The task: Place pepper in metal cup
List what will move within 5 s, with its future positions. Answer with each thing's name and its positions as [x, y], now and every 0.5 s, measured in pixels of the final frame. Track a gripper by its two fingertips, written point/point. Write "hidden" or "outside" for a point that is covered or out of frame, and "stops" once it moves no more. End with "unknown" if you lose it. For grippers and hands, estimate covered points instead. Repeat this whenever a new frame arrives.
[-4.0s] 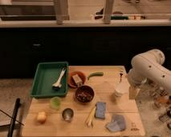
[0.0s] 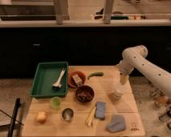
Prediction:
robot's right gripper: [122, 84]/[115, 69] [120, 82]/[112, 67] [113, 81]/[105, 66] [107, 79]/[100, 65] [104, 80]/[97, 67] [105, 81]/[97, 68] [104, 82]/[97, 70] [105, 83]/[97, 71] [105, 84]/[97, 73] stops

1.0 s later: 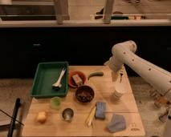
robot's right gripper: [113, 81]/[105, 66] [107, 79]/[100, 65] [104, 80]/[97, 67] [105, 81]/[97, 68] [104, 82]/[97, 70] [105, 83]/[97, 71] [105, 84]/[97, 73] stops

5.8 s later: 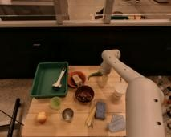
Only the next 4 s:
robot's right gripper: [103, 85]/[98, 73] [101, 84]/[96, 73] [99, 82]/[96, 76] [99, 80]/[98, 79] [100, 79]/[100, 78] [101, 78]/[101, 77] [100, 76]/[100, 75] [99, 76]/[98, 75] [97, 76]/[96, 75]

